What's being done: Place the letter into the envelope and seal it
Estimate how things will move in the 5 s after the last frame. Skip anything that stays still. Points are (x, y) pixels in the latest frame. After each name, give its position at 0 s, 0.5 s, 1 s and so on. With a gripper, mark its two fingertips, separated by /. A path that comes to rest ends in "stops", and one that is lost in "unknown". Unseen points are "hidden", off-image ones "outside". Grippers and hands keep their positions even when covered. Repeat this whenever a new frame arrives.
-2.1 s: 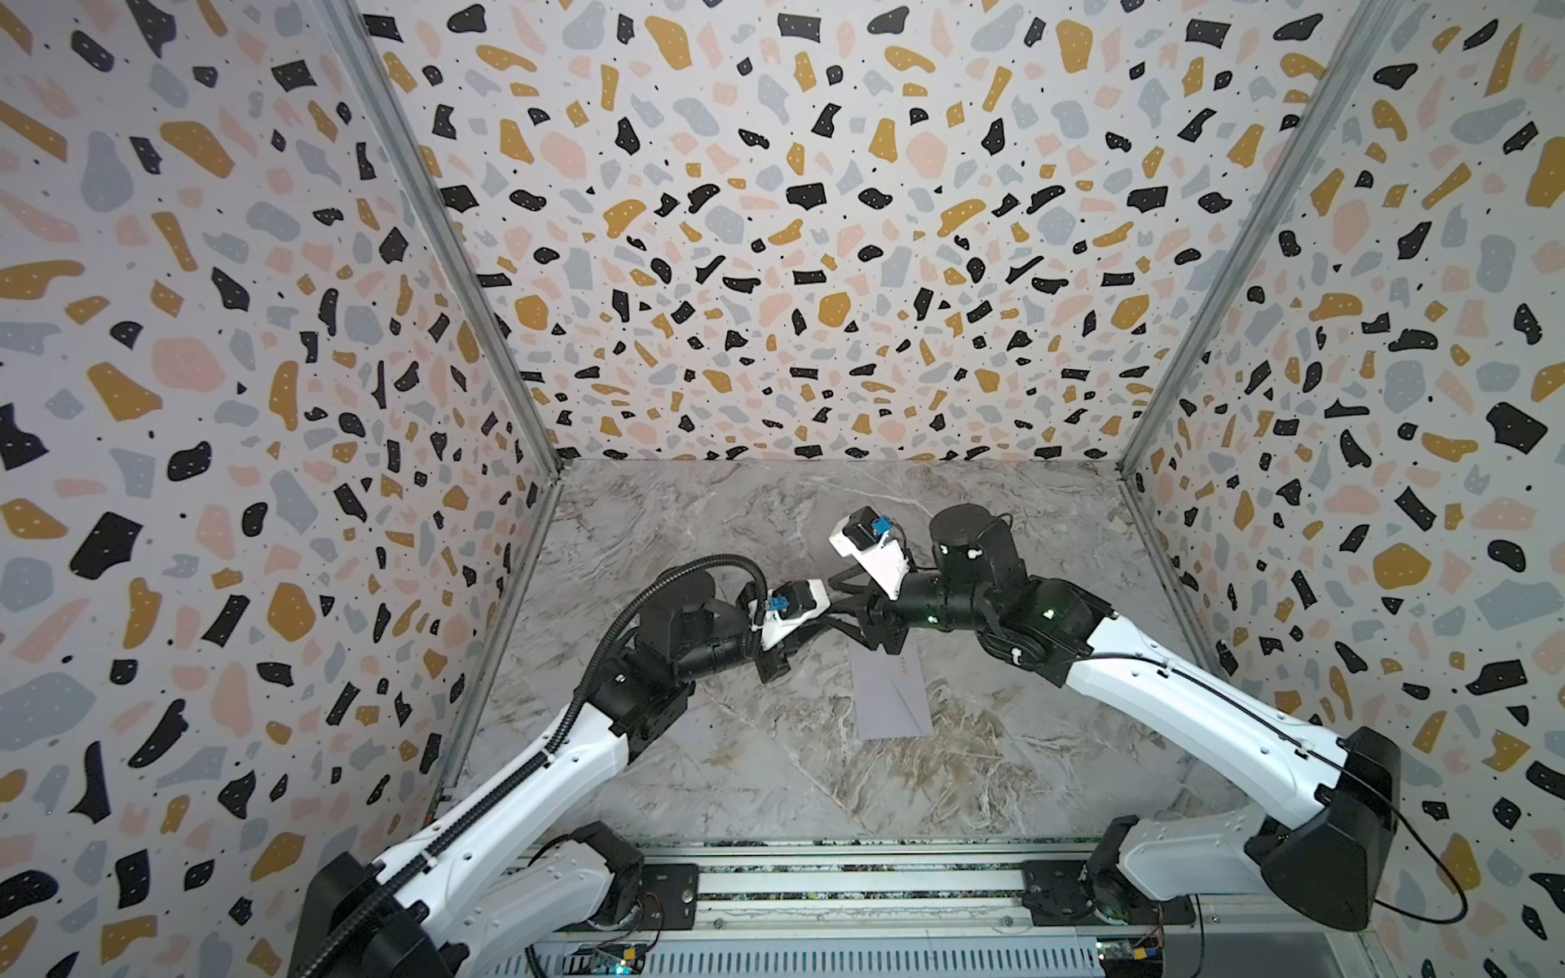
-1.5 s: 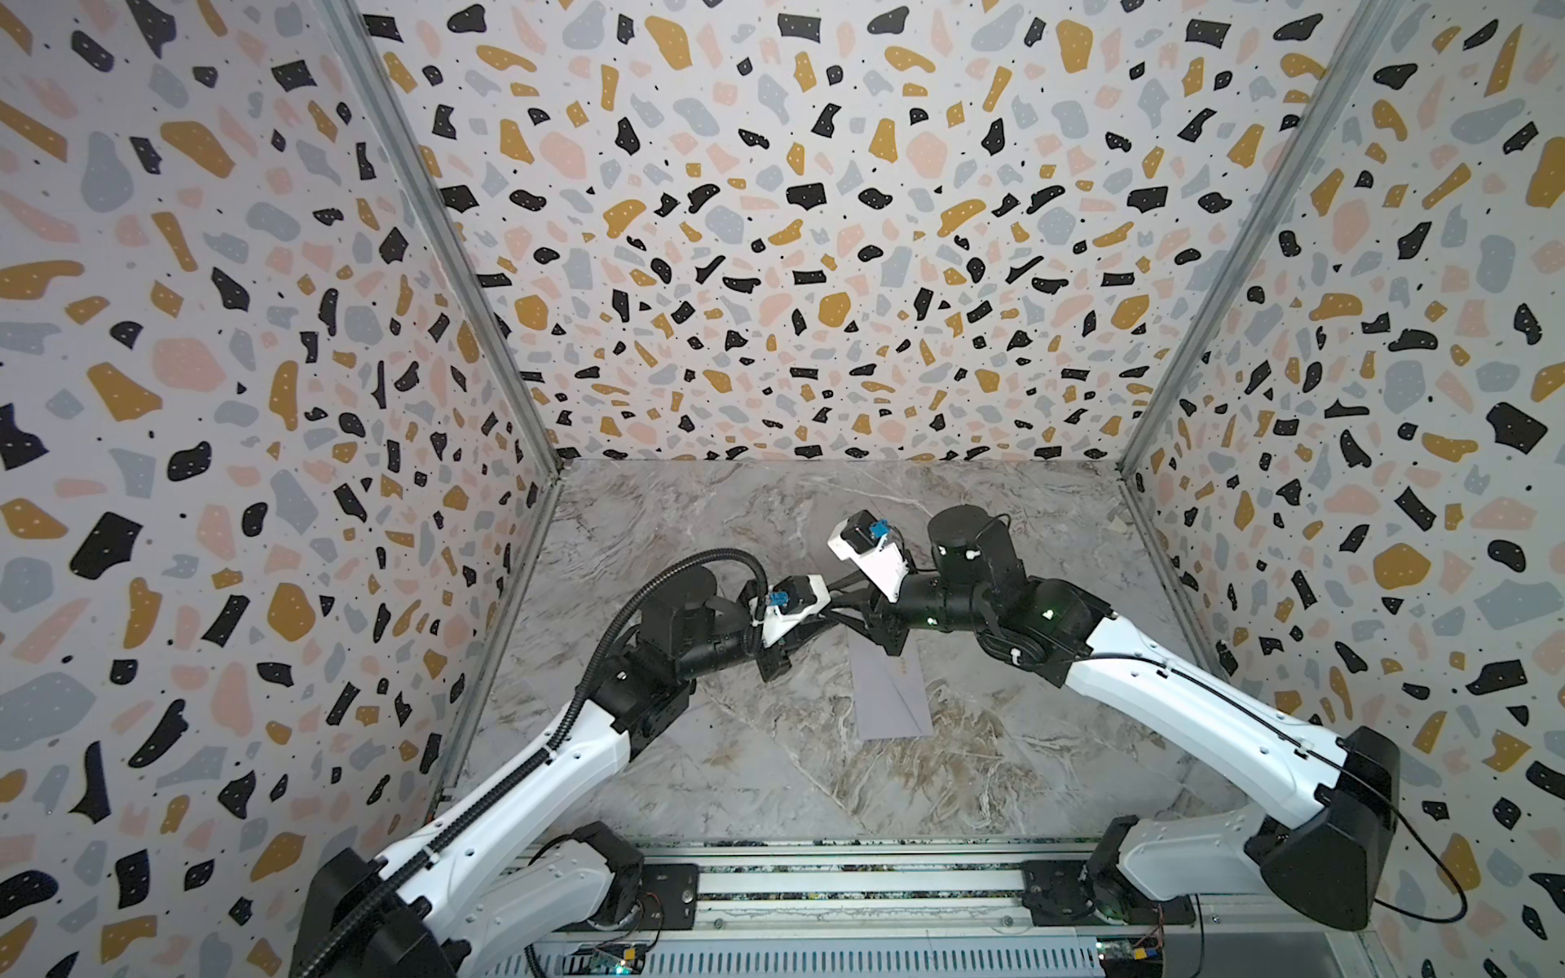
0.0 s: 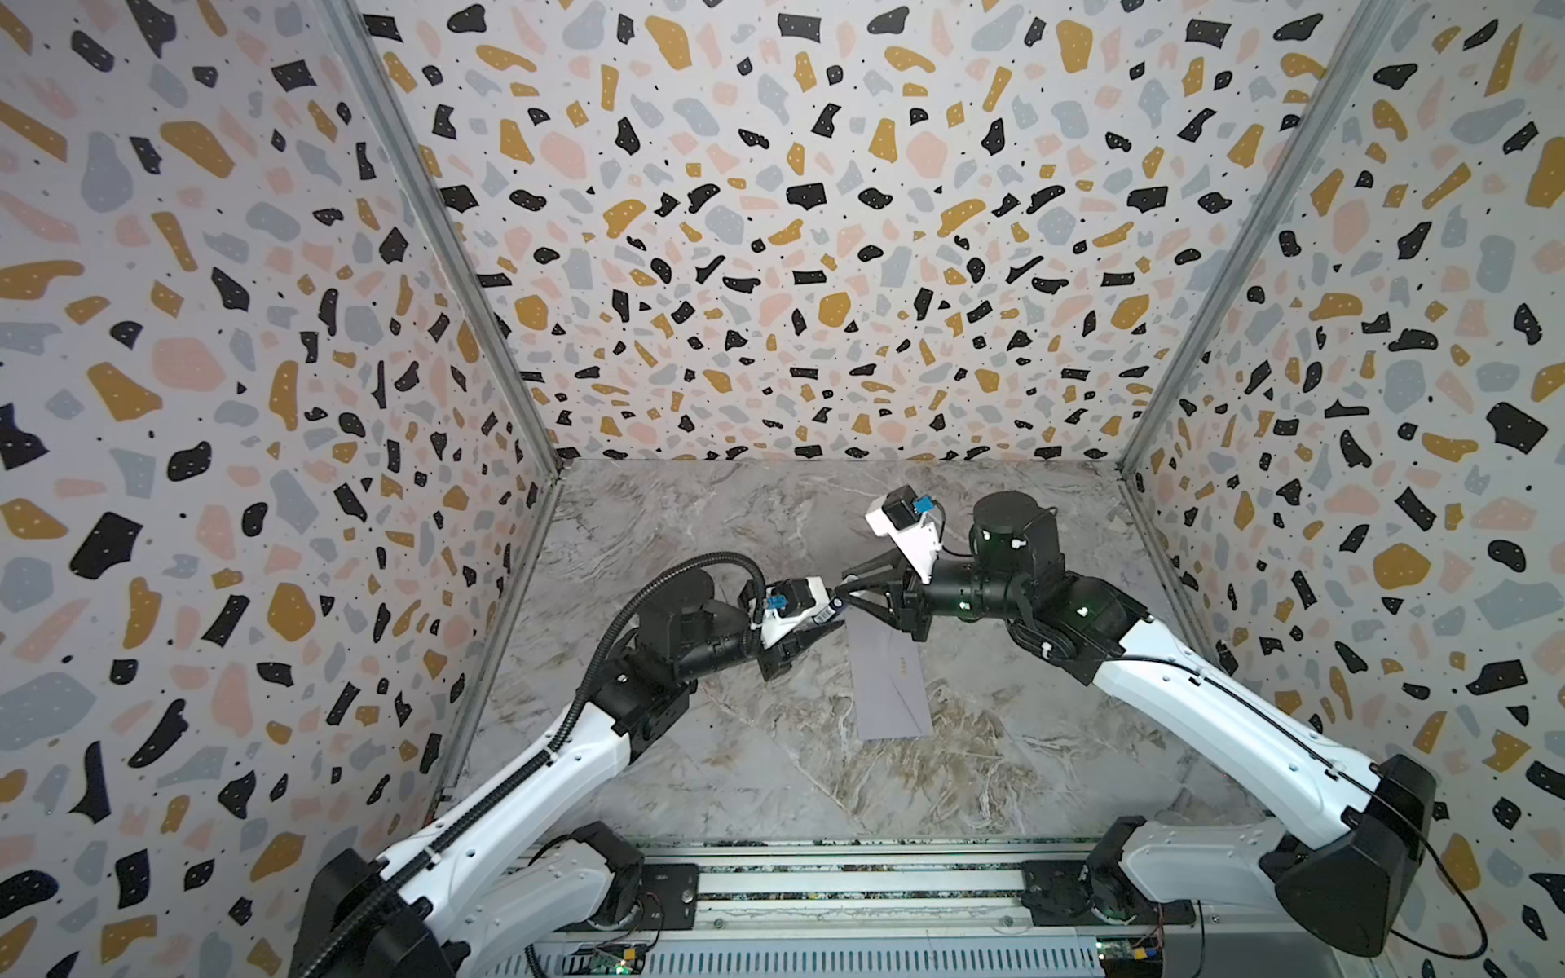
glue stick: (829, 606) (838, 609) (839, 618) (839, 630) (839, 632) (839, 634) (841, 636) stops
robot's left gripper: (831, 596)/(842, 622) (833, 609)/(838, 626) (832, 619)/(837, 636) (834, 631)/(838, 648) (835, 633)/(839, 650) (835, 634)/(839, 651) (836, 635)/(840, 652) stops
robot's right gripper: (836, 591)/(842, 579) (847, 579)/(867, 543) (931, 477)/(981, 455) (985, 519)/(1037, 515) (984, 540)/(1025, 539) (967, 543)/(1001, 540) (967, 555)/(993, 552) (971, 563)/(988, 561) (973, 563)/(986, 561) (972, 543)/(985, 541) (941, 517)/(953, 514)

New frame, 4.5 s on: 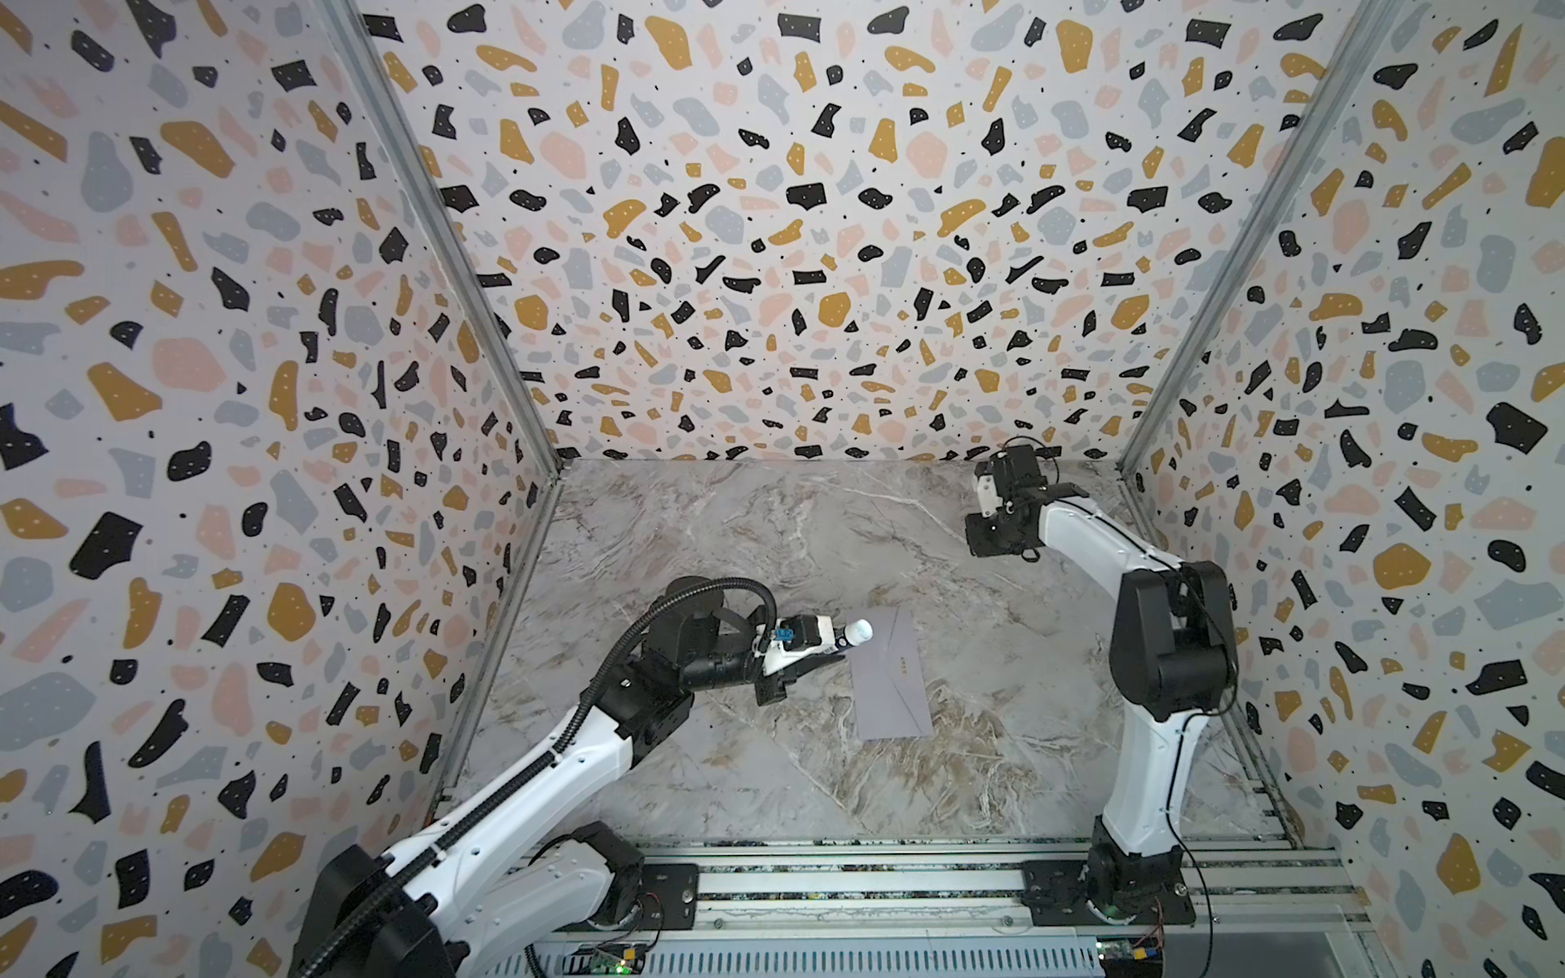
blue glue cap: hidden hidden (910, 565) (893, 606) (878, 633) (873, 642) stops
robot's left gripper: (838, 638)/(841, 655) (842, 646)/(844, 663) (842, 652)/(844, 670) (842, 655)/(844, 673) (843, 656)/(844, 674) (844, 657)/(845, 675) (845, 658)/(846, 676) (849, 665)/(850, 681) stops
robot's right gripper: (972, 543)/(985, 541) (941, 517)/(953, 514) (903, 566)/(909, 556) (881, 614)/(886, 601) (871, 636)/(875, 623) (869, 645)/(872, 633) stops

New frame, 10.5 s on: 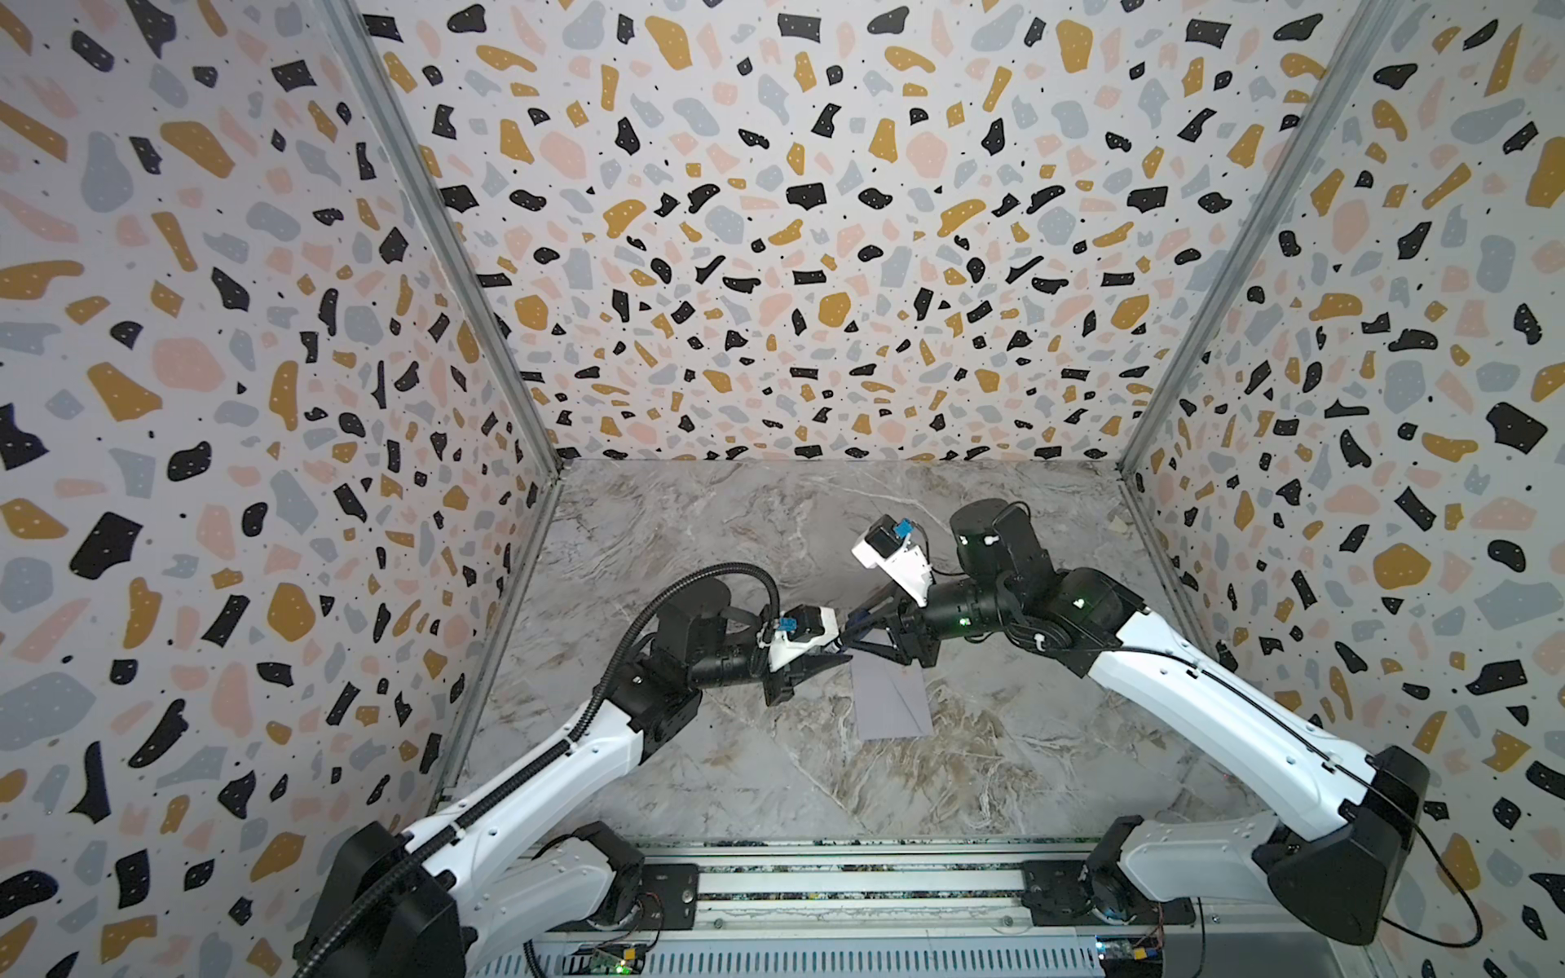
robot's right gripper: (841, 641)/(849, 624) (849, 640)/(868, 599) (877, 593)/(904, 555) (871, 598)/(898, 561) (860, 607)/(887, 570) (858, 609)/(887, 573) (856, 617)/(883, 582) (851, 624)/(876, 592) (845, 627)/(871, 596) (841, 634)/(866, 604) (837, 637)/(863, 608)

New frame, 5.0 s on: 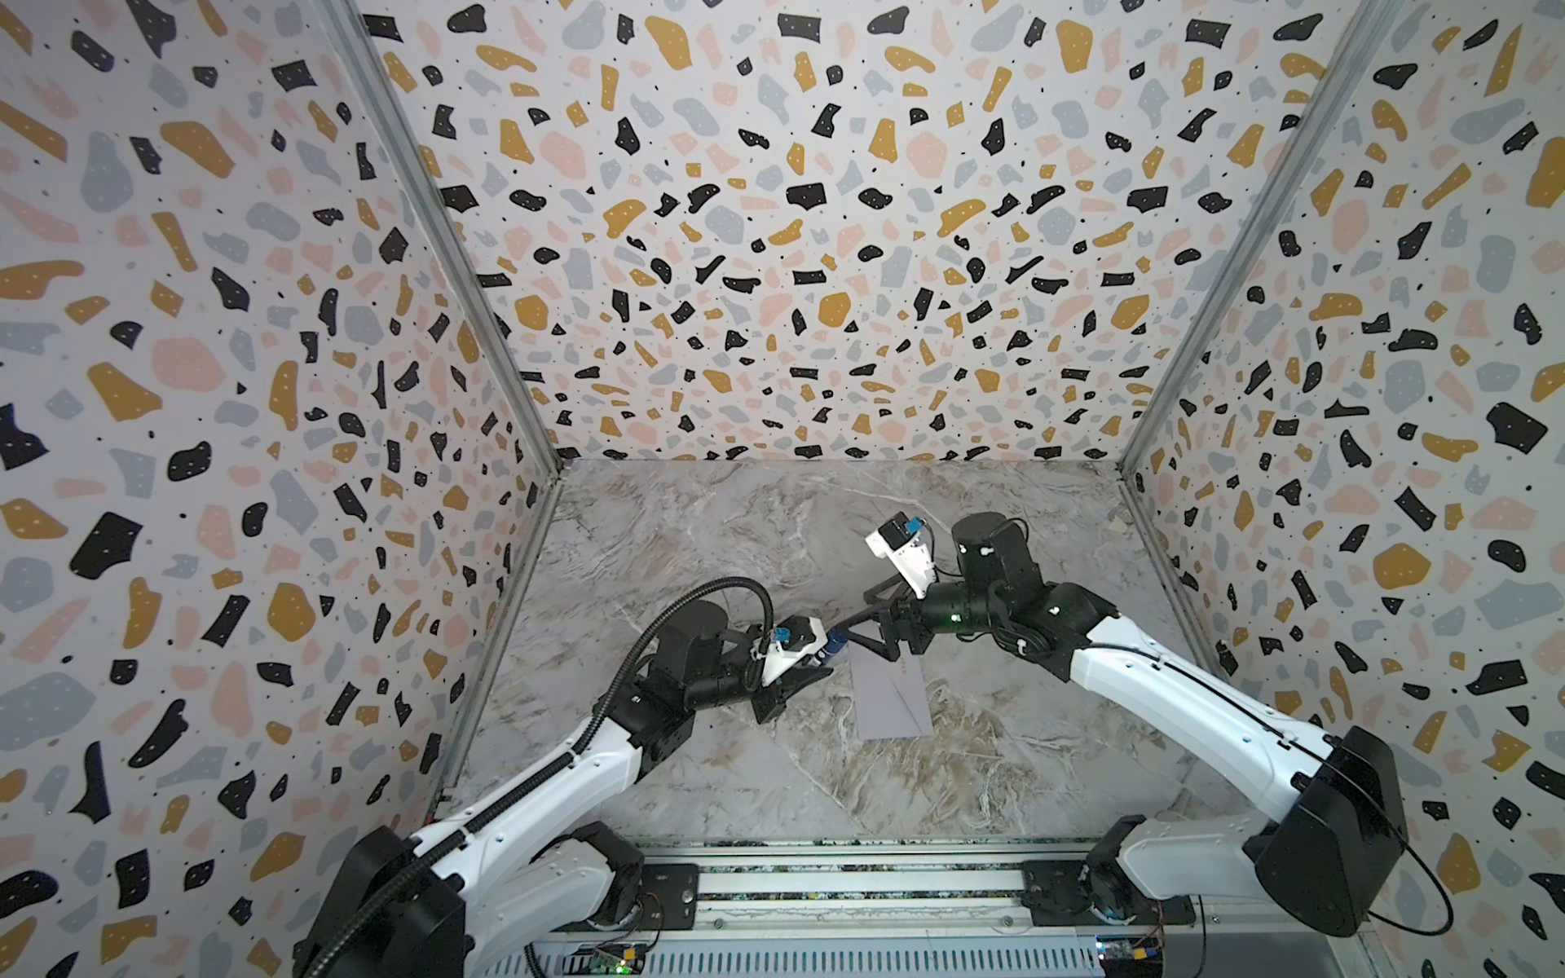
glue stick: (817, 655) (815, 659) (823, 651) (830, 662) (832, 673) (834, 675) (829, 664) (818, 638) (807, 612) (808, 598) (806, 586)
blue glue cap: (834, 641) (832, 644) (845, 643) (855, 658) hidden hidden hidden hidden (822, 589) (822, 578) (816, 561)
robot's left gripper: (826, 653)/(831, 667) (821, 660)/(826, 675) (835, 631)/(838, 648) (835, 672)/(835, 689) (838, 678)/(836, 694) (838, 678)/(836, 695) (838, 679)/(836, 695) (830, 650)/(832, 666) (812, 608)/(819, 622) (806, 592)/(816, 605) (817, 577)/(827, 590)
robot's right gripper: (837, 637)/(863, 608) (833, 641)/(860, 613) (871, 624)/(896, 576) (899, 683)/(902, 614) (869, 704)/(859, 650) (859, 692)/(853, 662) (854, 688)/(849, 667) (841, 652)/(843, 633) (813, 601)/(824, 589) (801, 587)/(820, 571) (887, 583)/(929, 538)

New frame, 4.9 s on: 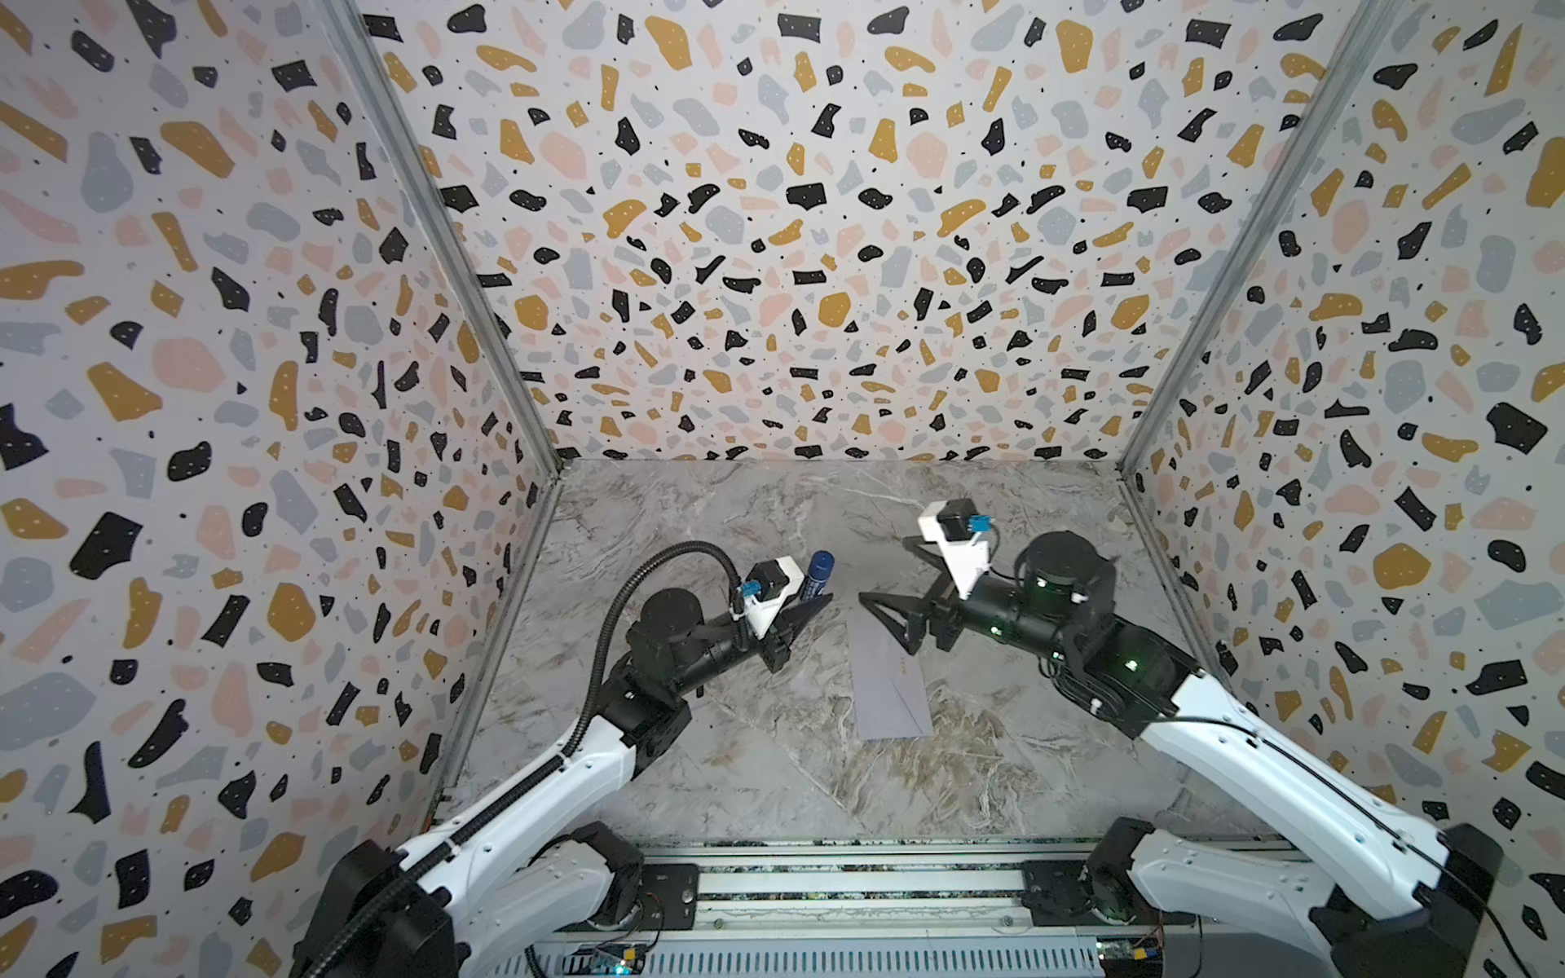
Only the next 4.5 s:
glue stick: (807, 589) (805, 575) (807, 573) (807, 572) (807, 572) (841, 545) (937, 519) (958, 537) (959, 549) (966, 555)
blue glue cap: (819, 565) (802, 545) (804, 543) (805, 543) (805, 543) (844, 513) hidden hidden hidden hidden
robot's left gripper: (818, 581)/(828, 594) (811, 574)/(822, 582) (812, 577)/(824, 584) (810, 579)/(822, 586) (811, 580)/(823, 587) (794, 572)/(827, 589) (764, 555)/(816, 582) stops
robot's right gripper: (860, 596)/(901, 546) (866, 565)/(908, 545) (809, 551)/(847, 540) (797, 560)/(824, 552) (796, 560)/(812, 554) (835, 526)/(851, 522) (946, 482)/(961, 482) (950, 522)/(964, 522) (948, 530)/(962, 530) (956, 540)/(969, 540)

